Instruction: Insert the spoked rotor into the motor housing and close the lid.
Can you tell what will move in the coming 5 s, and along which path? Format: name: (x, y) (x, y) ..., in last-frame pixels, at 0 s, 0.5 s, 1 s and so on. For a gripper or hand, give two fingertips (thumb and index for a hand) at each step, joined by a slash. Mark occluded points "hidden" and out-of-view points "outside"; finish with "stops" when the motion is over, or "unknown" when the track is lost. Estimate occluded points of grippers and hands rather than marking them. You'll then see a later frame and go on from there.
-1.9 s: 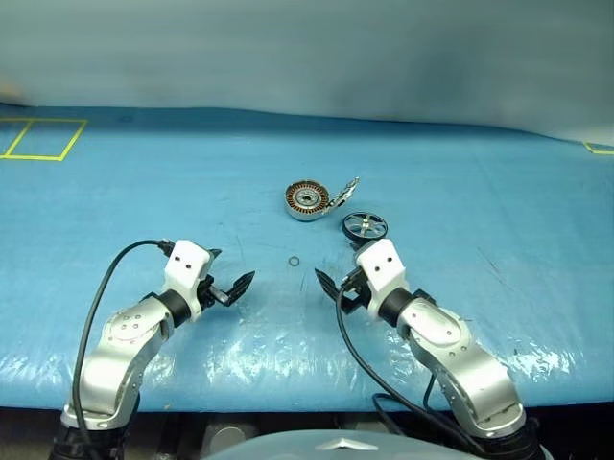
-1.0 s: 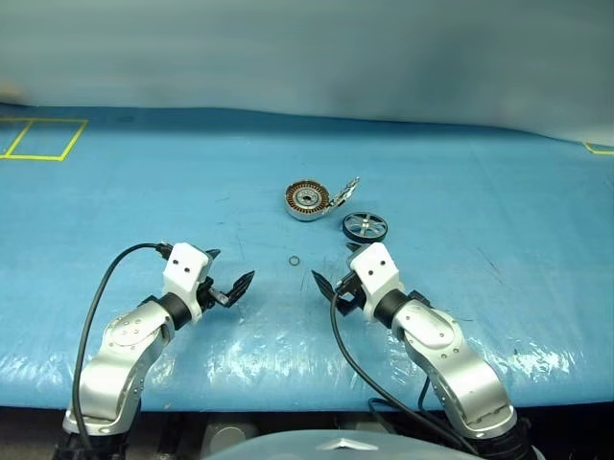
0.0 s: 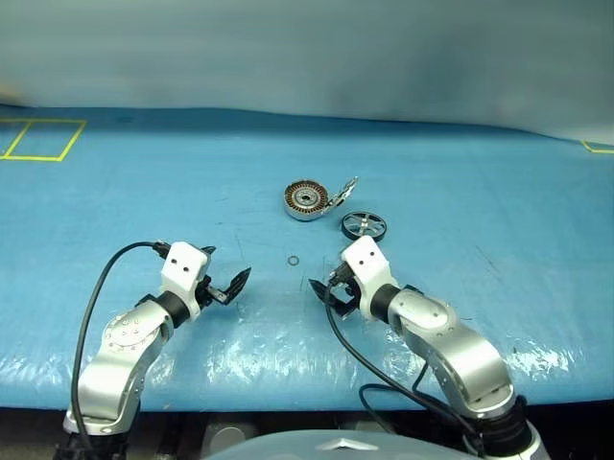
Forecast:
motor housing with copper coils: (306, 200) (306, 200) (304, 200) (295, 201) (279, 222) (257, 256) (251, 274) (254, 277) stops
round metal housing lid: (344, 194) (344, 194) (344, 194) hidden hidden (270, 224) (266, 226) (261, 227) (257, 227) stops
left gripper: (216, 247)/(251, 267) (227, 259)/(262, 279) (226, 263)/(262, 281) (224, 262)/(261, 279) (217, 266)/(255, 283) (209, 273)/(248, 291) (211, 275)/(249, 297) (215, 276)/(252, 300) (222, 275)/(258, 300) stops
right gripper: (308, 279)/(342, 255) (273, 234)/(295, 213) (276, 219)/(295, 197) (279, 218)/(293, 199) (274, 240)/(279, 222) (265, 275)/(259, 256) (264, 294)/(252, 273) (267, 297)/(253, 271) (266, 300)/(248, 264) (284, 299)/(295, 266) (293, 289)/(320, 261)

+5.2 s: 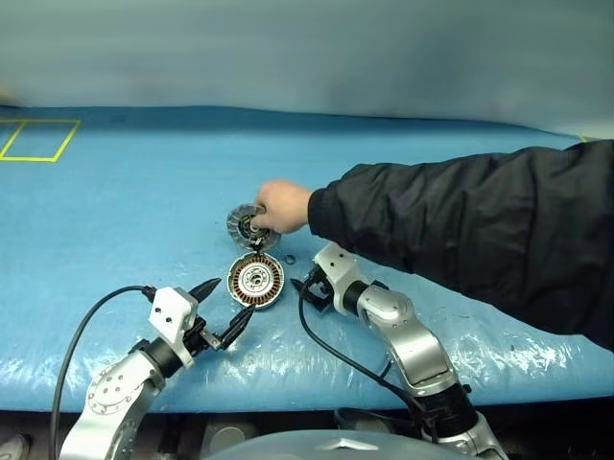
motor housing with copper coils: (256, 280) (285, 220) (302, 222) (302, 222) (299, 225) (281, 239) (264, 252) (258, 266) (252, 278) stops
round metal housing lid: (254, 226) (325, 192) (346, 197) (346, 197) (341, 198) (312, 202) (284, 206) (262, 213) (244, 224) stops
right gripper: (291, 279)/(318, 255) (290, 277)/(316, 251) (290, 267)/(312, 243) (290, 252)/(307, 230) (287, 244)/(298, 225) (280, 258)/(282, 239) (273, 272)/(266, 253) (274, 286)/(262, 265) (272, 298)/(254, 273) (279, 285)/(276, 260) (289, 268)/(303, 247)
human hand: (252, 223)/(256, 204) (357, 196)/(369, 177) outside outside outside outside outside outside outside outside outside

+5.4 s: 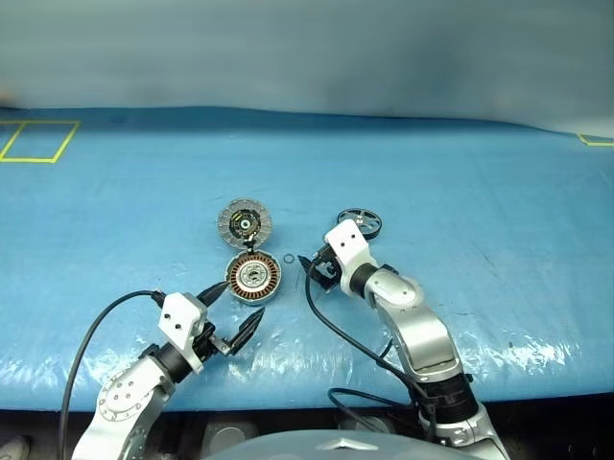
small ring washer: (292, 260) (292, 260) hidden hidden (265, 256) (250, 274) (251, 274) (252, 274) hidden hidden hidden
left gripper: (230, 281)/(265, 307) (227, 283)/(263, 307) (225, 282)/(262, 307) (220, 278)/(258, 302) (215, 279)/(254, 301) (213, 290)/(253, 310) (215, 294)/(254, 313) (216, 291)/(256, 310) (223, 284)/(263, 305) stops
right gripper: (297, 255)/(325, 237) (279, 276)/(303, 255) (279, 265)/(292, 252) (276, 258)/(286, 247) (260, 261)/(269, 250) (244, 279)/(253, 267) (242, 276)/(254, 263) (236, 270)/(252, 250) (236, 290)/(251, 271) (239, 287)/(253, 269) (241, 286)/(255, 268)

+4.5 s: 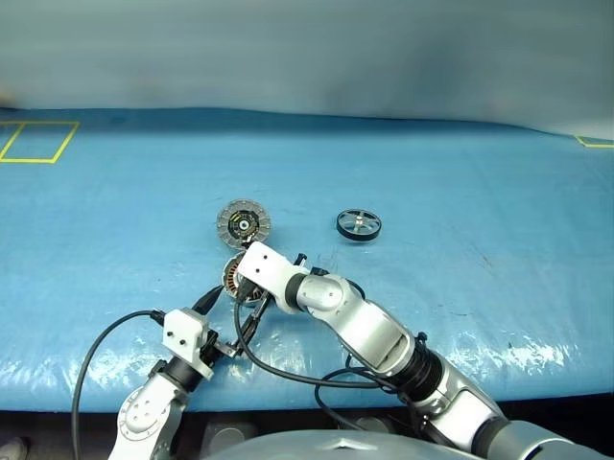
spoked rotor: (362, 226) (362, 226) (362, 226) (362, 226) (362, 226) (362, 226) (362, 226) (351, 231) (293, 253) (260, 267) (258, 270)
right gripper: (239, 287)/(253, 269) (241, 286)/(255, 268) (247, 279)/(253, 272) (246, 276)/(251, 270) (356, 210)/(374, 196) (358, 222)/(374, 208) (353, 228)/(365, 217) (343, 233)/(354, 221) (292, 259)/(299, 245) (259, 273)/(266, 259) (257, 275)/(264, 261)

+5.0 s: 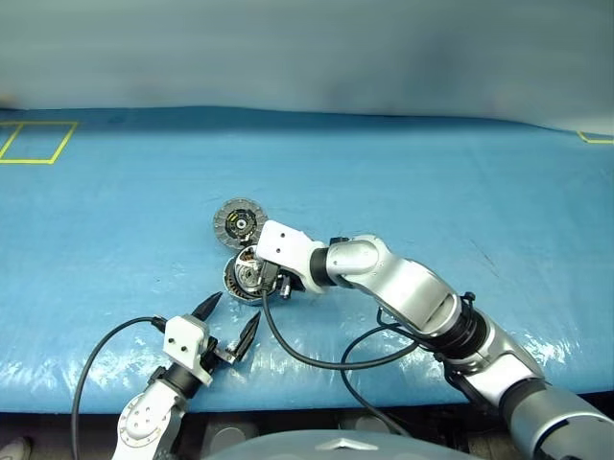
left gripper: (223, 291)/(261, 310) (223, 292)/(260, 311) (223, 290)/(261, 310) (221, 290)/(260, 309) (222, 290)/(260, 310) (221, 294)/(258, 314) (215, 296)/(254, 315) (214, 255)/(243, 269) (215, 184)/(226, 191) (226, 162)/(230, 164) (246, 193)/(249, 195)
right gripper: (257, 275)/(264, 261) (249, 272)/(256, 258) (255, 272)/(262, 258) (256, 281)/(263, 260) (248, 270)/(255, 261) (251, 276)/(257, 269) (250, 275)/(254, 270) (263, 273)/(267, 269) (288, 273)/(291, 269) (299, 277)/(302, 274) (300, 278)/(303, 275)

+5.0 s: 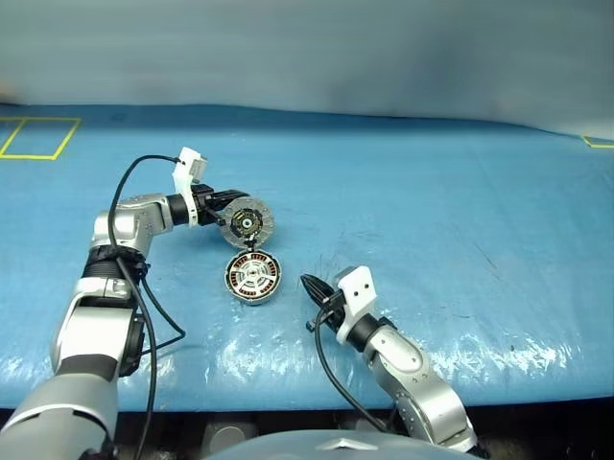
round metal housing lid: (247, 222) (249, 241) (254, 274) (257, 272) (256, 271) stops
left gripper: (246, 193)/(249, 195) (253, 224)/(256, 228) (260, 278)/(262, 283) (258, 250)/(261, 253) (236, 291)/(240, 293) (237, 285)/(240, 287) (234, 280)/(238, 282) (230, 274)/(234, 276) (212, 261)/(216, 262) (181, 292)/(184, 294) (220, 300)/(224, 303)
right gripper: (300, 278)/(303, 275) (305, 277)/(308, 274) (305, 273)/(308, 270) (294, 253)/(306, 240) (249, 281)/(272, 244) (243, 284)/(260, 250) (237, 284)/(252, 253) stops

